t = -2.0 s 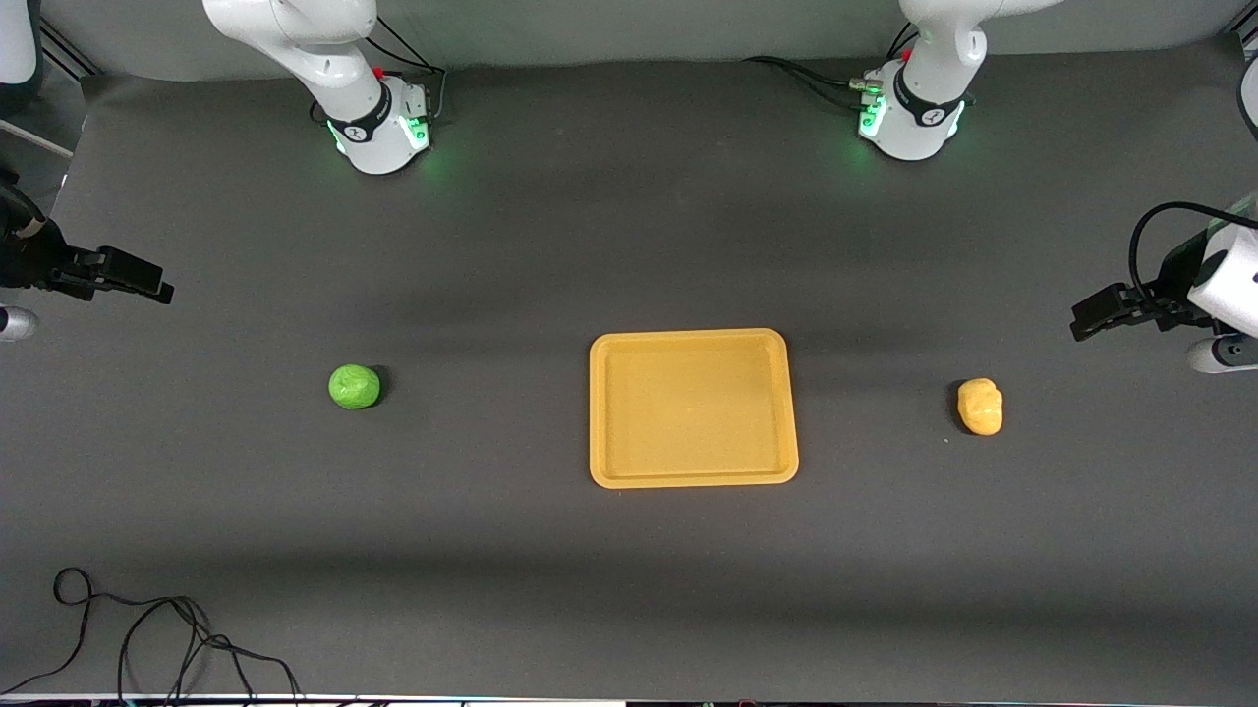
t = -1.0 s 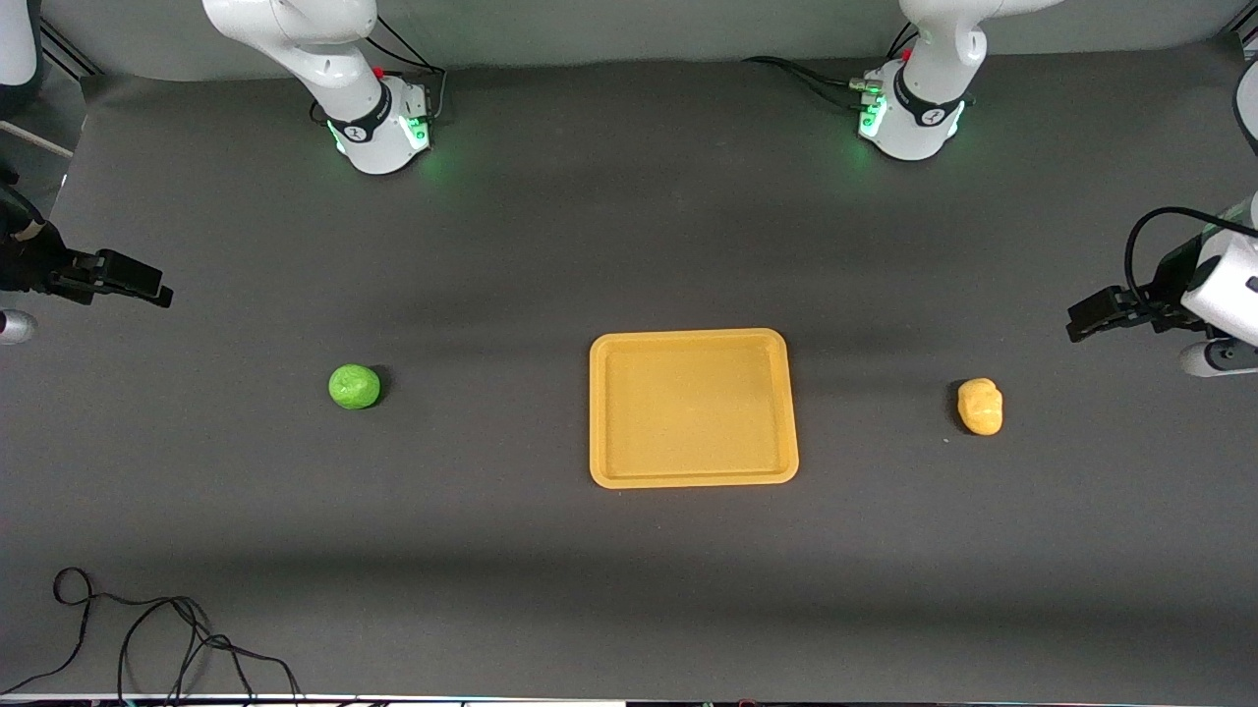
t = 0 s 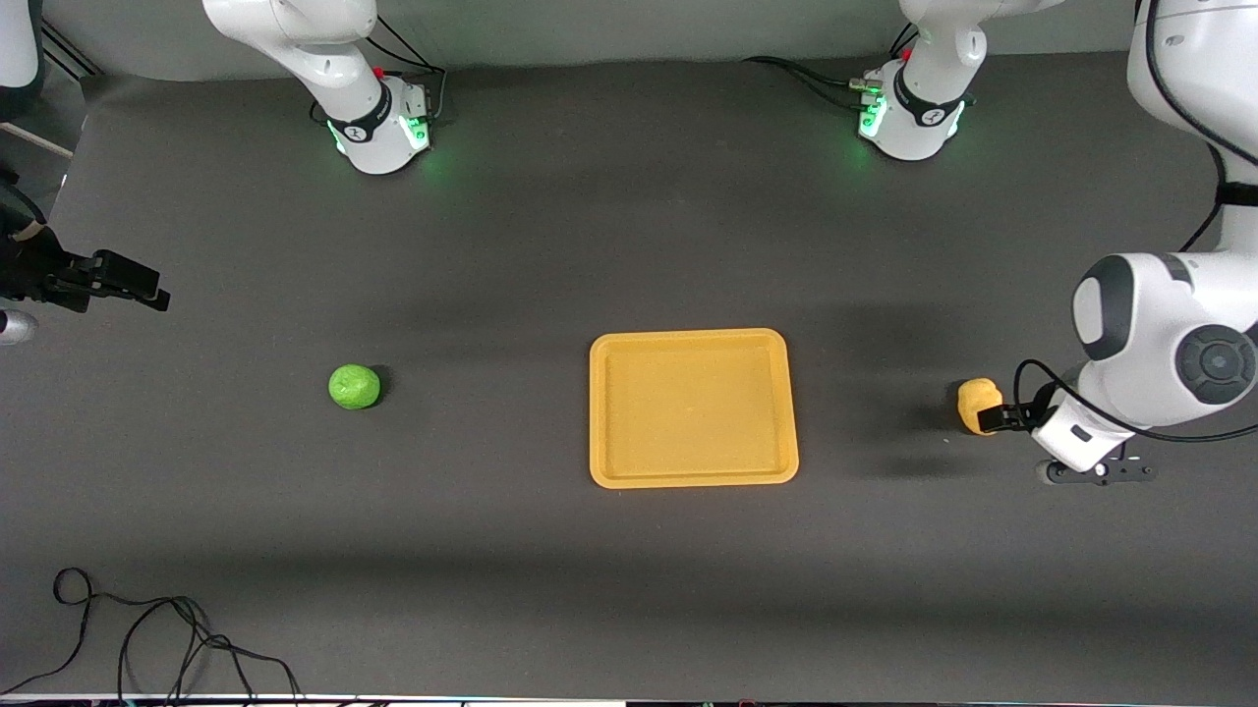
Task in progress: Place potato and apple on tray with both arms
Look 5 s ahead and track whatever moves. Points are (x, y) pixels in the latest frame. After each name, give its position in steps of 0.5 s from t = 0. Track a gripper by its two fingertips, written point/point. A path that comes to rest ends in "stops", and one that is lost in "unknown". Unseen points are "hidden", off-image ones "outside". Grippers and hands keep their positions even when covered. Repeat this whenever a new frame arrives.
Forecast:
yellow potato: (979, 407) (980, 405) (986, 401) (988, 397) (978, 400) (839, 378) (773, 382) (751, 387) stops
robot's left gripper: (988, 426)/(1048, 423) (966, 423)/(1019, 420) (975, 420)/(1007, 418) (975, 414)/(1005, 412) (968, 421)/(1004, 423) (827, 398)/(861, 398) (739, 397)/(769, 393) (740, 406)/(768, 402) (735, 413)/(786, 403) (806, 415)/(868, 400) (961, 378)/(1038, 373)
robot's right gripper: (90, 305)/(164, 304) (89, 307)/(163, 306) (89, 307)/(163, 306) (89, 307)/(164, 306) (89, 307)/(164, 306) (90, 307)/(164, 306) (89, 307)/(163, 307) (90, 308)/(164, 307) (132, 330)/(205, 325) (211, 363)/(274, 357) (287, 382)/(341, 377)

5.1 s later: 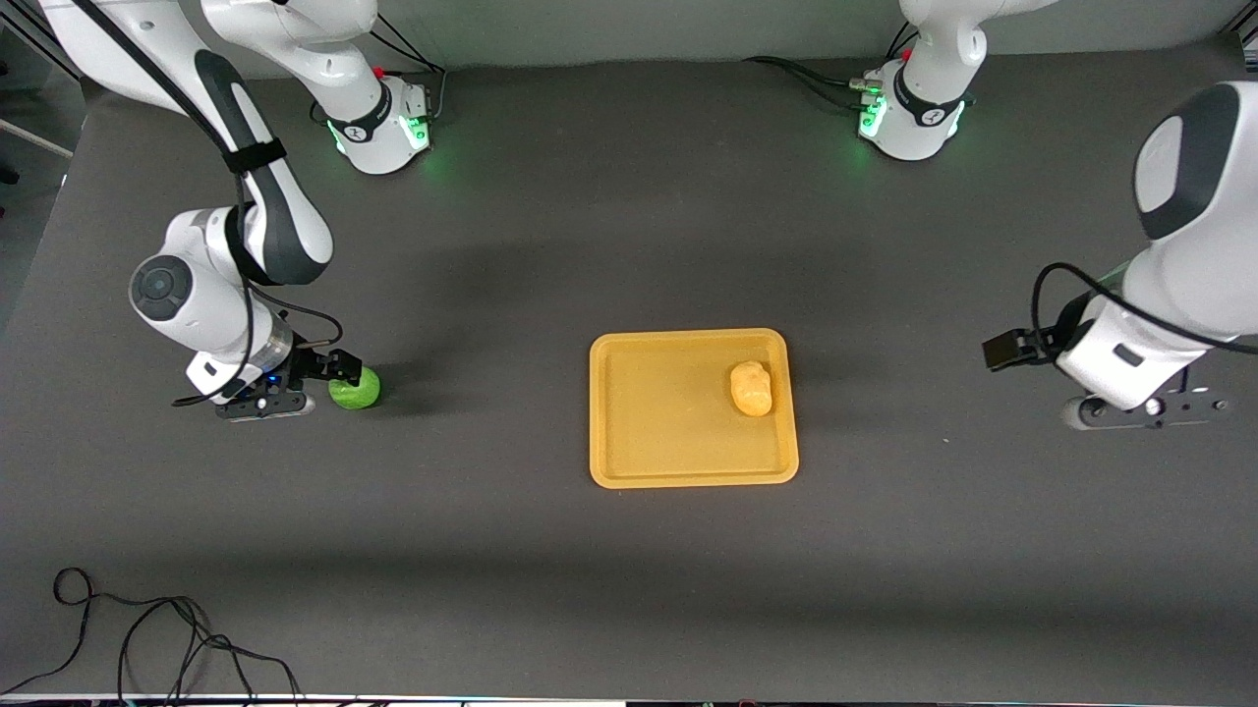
green apple: (354, 387) (354, 387) (351, 387) (315, 387) (382, 384) (535, 378) (664, 369) (665, 401) stops
robot's left gripper: (993, 365)/(1071, 359) (1012, 324)/(1089, 318) (1063, 320)/(1143, 310) (1072, 309)/(1154, 302) stops
robot's right gripper: (300, 386)/(353, 381) (321, 397)/(370, 392) (332, 394)/(371, 390) (298, 395)/(340, 390) (279, 409)/(332, 401) (494, 394)/(547, 393) (629, 379)/(676, 380) (639, 411)/(681, 412) (646, 413)/(689, 412) (641, 410)/(696, 410) (535, 379)/(604, 384)

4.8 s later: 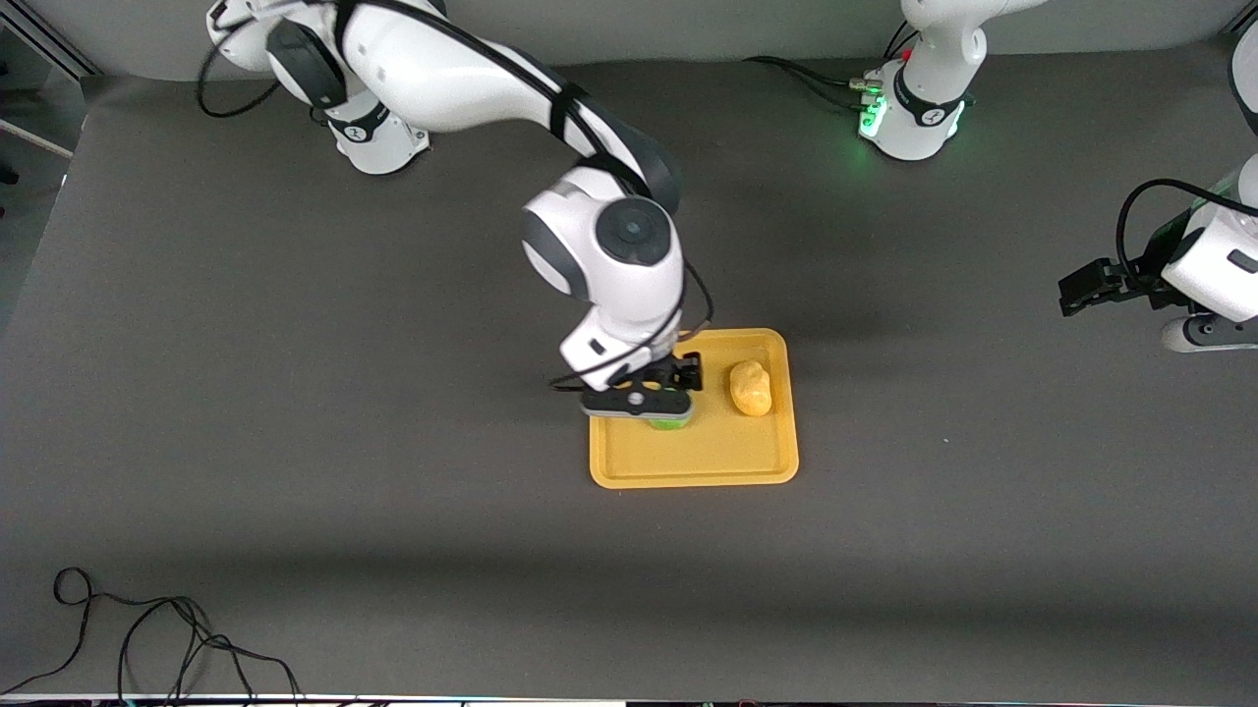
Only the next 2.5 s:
robot's right gripper: (611, 393)/(674, 396) (403, 376)/(479, 379) (191, 342)/(267, 343) (94, 312)/(169, 314) stops

